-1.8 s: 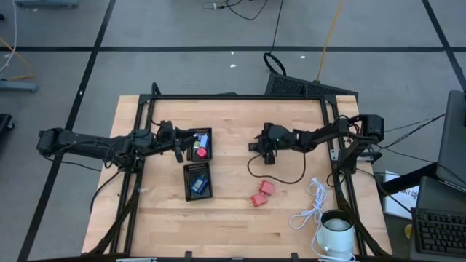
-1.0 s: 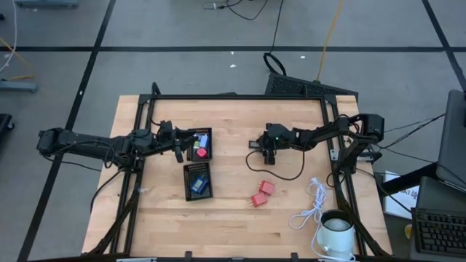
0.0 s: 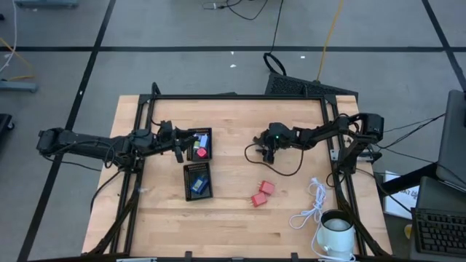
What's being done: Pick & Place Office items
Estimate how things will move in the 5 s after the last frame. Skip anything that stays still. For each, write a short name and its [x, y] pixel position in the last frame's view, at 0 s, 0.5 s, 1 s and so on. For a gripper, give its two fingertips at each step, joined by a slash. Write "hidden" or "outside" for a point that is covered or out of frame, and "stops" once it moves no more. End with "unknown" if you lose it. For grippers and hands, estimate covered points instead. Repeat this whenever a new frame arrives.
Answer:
small dark box: [258, 142] [258, 142] [257, 143] [255, 145] [253, 147] [251, 152] [248, 155] [247, 157] [247, 155] [251, 148] [222, 164]
robot's left gripper: [197, 132]/[199, 137] [197, 132]/[199, 137] [197, 132]/[199, 137] [198, 133]/[201, 138] [208, 133]/[211, 139] [225, 145]/[228, 156] [244, 147]/[247, 160] [245, 145]/[249, 157] [249, 149]/[250, 155] [246, 147]/[247, 150] [220, 161]/[221, 164]
robot's right gripper: [257, 151]/[259, 141] [260, 150]/[263, 142] [261, 147]/[262, 144] [260, 143]/[260, 141] [254, 149]/[254, 147] [250, 156]/[250, 154] [250, 159]/[249, 157] stops

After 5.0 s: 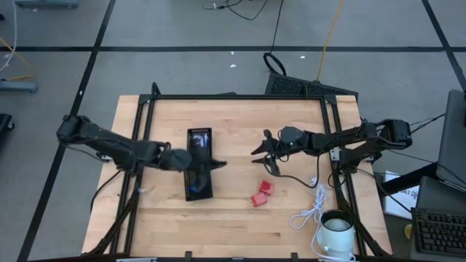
small dark box: [222, 164] hidden hidden hidden [195, 179] stops
red charger plug: [267, 188] [267, 188] [267, 188] [267, 188] [267, 188] [267, 188] [267, 188] [266, 183] [263, 175] [255, 149] [252, 135]
robot's left gripper: [220, 161]/[221, 164] [201, 179]/[202, 182] [199, 173]/[201, 179] [199, 170]/[204, 179] [209, 173]/[211, 182] [208, 152]/[210, 163] [214, 153]/[216, 162] [215, 147]/[217, 156] [215, 146]/[218, 155] [216, 144]/[218, 153] [216, 135]/[220, 143]
robot's right gripper: [251, 160]/[250, 154] [251, 160]/[250, 154] [251, 160]/[250, 154] [251, 160]/[250, 154] [251, 160]/[250, 154] [257, 179]/[255, 173] [267, 195]/[265, 181] [265, 193]/[266, 179] [262, 183]/[263, 174] [254, 159]/[255, 149] [250, 138]/[253, 128]

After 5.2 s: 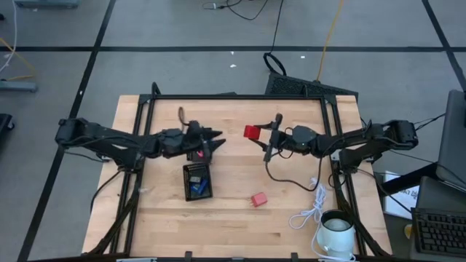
red charger plug: [252, 132] [247, 145] [247, 144] [247, 144] [248, 142] [240, 136] [223, 136] [202, 141] hidden hidden hidden
robot's left gripper: [222, 132]/[225, 139] [235, 134]/[242, 139] [246, 141]/[251, 147] [249, 139]/[253, 144] [248, 140]/[251, 142] [244, 134]/[247, 138] [225, 133]/[228, 138] [197, 136]/[201, 138] [190, 149]/[195, 150] stops
robot's right gripper: [249, 136]/[253, 125] [245, 148]/[247, 138] [245, 147]/[247, 137] [246, 144]/[248, 134] [246, 144]/[248, 134] [247, 146]/[251, 131] [261, 136]/[266, 123] [264, 133]/[270, 120] stops

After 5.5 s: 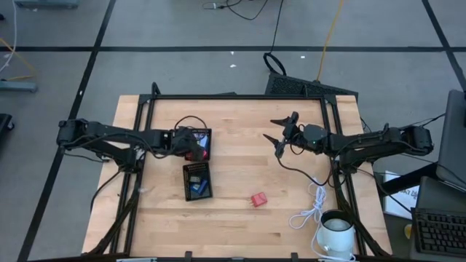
red charger plug: [258, 199] [258, 199] [258, 199] [258, 199] [258, 199] [256, 195] [253, 176] [249, 151] [246, 142] [246, 146] [244, 159]
robot's left gripper: [190, 147]/[200, 150] [202, 131]/[211, 137] [215, 125]/[223, 133] [214, 125]/[222, 133] [214, 125]/[222, 133] [214, 125]/[222, 132] [214, 125]/[222, 133] [217, 124]/[225, 131] [232, 131]/[240, 139] [233, 128]/[240, 134] [236, 124]/[243, 129]
robot's right gripper: [264, 133]/[270, 120] [262, 140]/[266, 126] [256, 169]/[254, 155] [257, 197]/[252, 182] [261, 206]/[256, 193] [258, 200]/[254, 191] [255, 189]/[252, 180] [249, 156]/[250, 147] [247, 145]/[248, 137] [246, 150]/[247, 141] [245, 162]/[244, 152]

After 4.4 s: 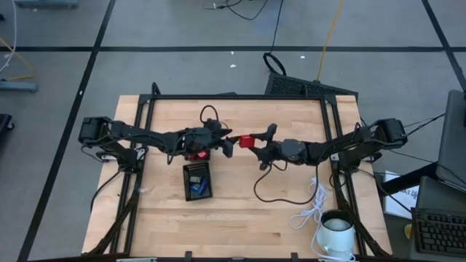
red charger plug: [246, 141] [244, 163] [246, 143] [246, 140] [248, 138] [248, 138] [248, 138] [243, 136] [219, 128] [198, 132] [191, 136]
robot's left gripper: [233, 129]/[240, 135] [234, 123]/[242, 128] [239, 130]/[245, 134] [245, 136]/[250, 141] [246, 136]/[251, 142] [247, 137]/[251, 142] [247, 139]/[250, 142] [245, 135]/[248, 138] [220, 124]/[224, 127] [196, 134]/[201, 136] [190, 140]/[195, 141]
robot's right gripper: [246, 148]/[248, 138] [245, 165]/[244, 155] [247, 146]/[248, 137] [246, 144]/[248, 135] [247, 141]/[250, 132] [247, 141]/[250, 132] [247, 141]/[250, 132] [246, 144]/[251, 131] stops

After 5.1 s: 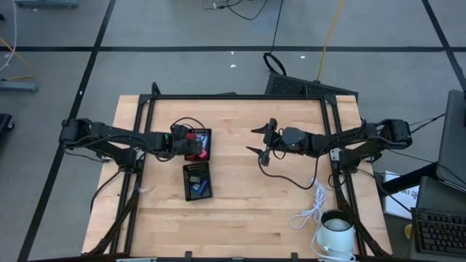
robot's left gripper: [189, 140]/[194, 141] [192, 139]/[200, 141] [195, 134]/[200, 141] [184, 136]/[185, 146] [177, 137]/[176, 146] [181, 141]/[181, 150] stops
robot's right gripper: [246, 146]/[250, 131] [247, 146]/[250, 132] [247, 146]/[250, 132] [247, 147]/[250, 132] [248, 147]/[251, 133] [262, 148]/[263, 133] [278, 151]/[279, 136] [290, 147]/[291, 133] stops

